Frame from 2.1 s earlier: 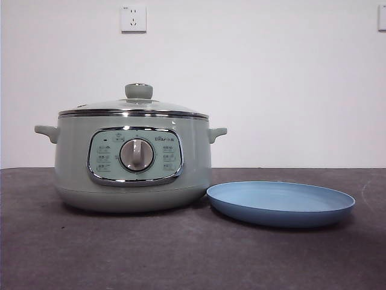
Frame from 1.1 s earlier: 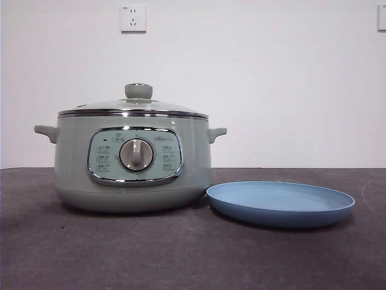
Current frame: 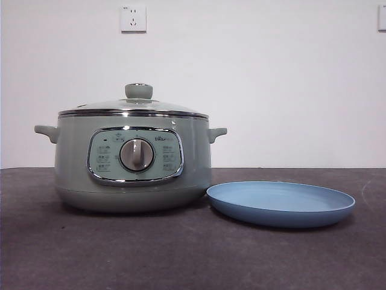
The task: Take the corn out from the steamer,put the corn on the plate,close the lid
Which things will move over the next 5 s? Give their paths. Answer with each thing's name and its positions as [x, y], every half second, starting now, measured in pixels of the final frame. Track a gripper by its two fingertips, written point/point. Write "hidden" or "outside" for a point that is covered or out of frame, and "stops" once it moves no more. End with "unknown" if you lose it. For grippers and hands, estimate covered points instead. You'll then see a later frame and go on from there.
glass lid with knob: [133, 106] [133, 106] [133, 106] [133, 106] [133, 106] [133, 106] [133, 106] [133, 106] [133, 106] [133, 106] [131, 89]
left gripper: outside outside outside outside [76, 12]/[109, 0] [109, 53]/[143, 43] [125, 91]/[160, 87] [128, 98]/[161, 96] [130, 98]/[158, 98] [133, 98]/[156, 97] [131, 79]/[154, 78]

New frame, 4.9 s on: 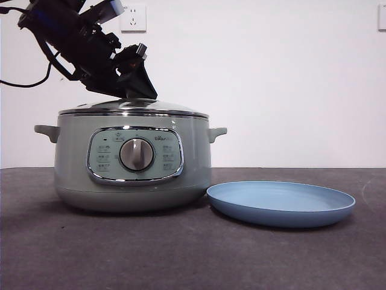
glass lid with knob: [134, 105] [125, 47] hidden hidden hidden hidden hidden hidden hidden hidden hidden
left gripper: [134, 98]/[157, 97] [124, 32]/[147, 31] outside outside outside outside outside outside outside outside outside
right gripper: outside outside [341, 0]/[369, 16] [331, 0]/[361, 23] [285, 0]/[319, 15] [205, 0]/[245, 35] [131, 29]/[176, 60] [114, 93]/[162, 103] [106, 141]/[155, 140] [112, 159]/[148, 157] [130, 112]/[153, 109]

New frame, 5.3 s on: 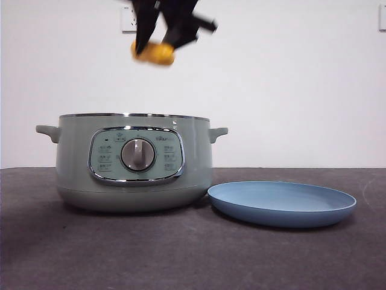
glass lid with knob: hidden hidden hidden hidden hidden hidden [95, 34] [121, 78] [130, 102] [131, 106] [133, 106]
yellow corn cob: [153, 53] [242, 19] [287, 146] [281, 194] stops
left gripper: outside outside outside outside outside outside [112, 36]/[138, 32] [120, 65]/[145, 62] [129, 94]/[154, 92] [131, 98]/[155, 97] [127, 98]/[155, 97]
right gripper: [138, 54]/[163, 48] [223, 28]/[248, 14] [266, 149]/[291, 140] [261, 195]/[287, 188] [245, 176]/[297, 182] [280, 74]/[338, 91] outside outside outside outside outside

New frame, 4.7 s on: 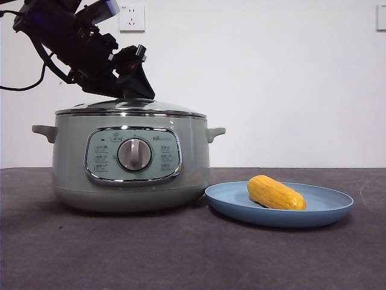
left gripper: [131, 98]/[154, 97] [125, 98]/[155, 96] [115, 61]/[152, 50] [96, 7]/[131, 0] outside outside outside outside outside outside outside

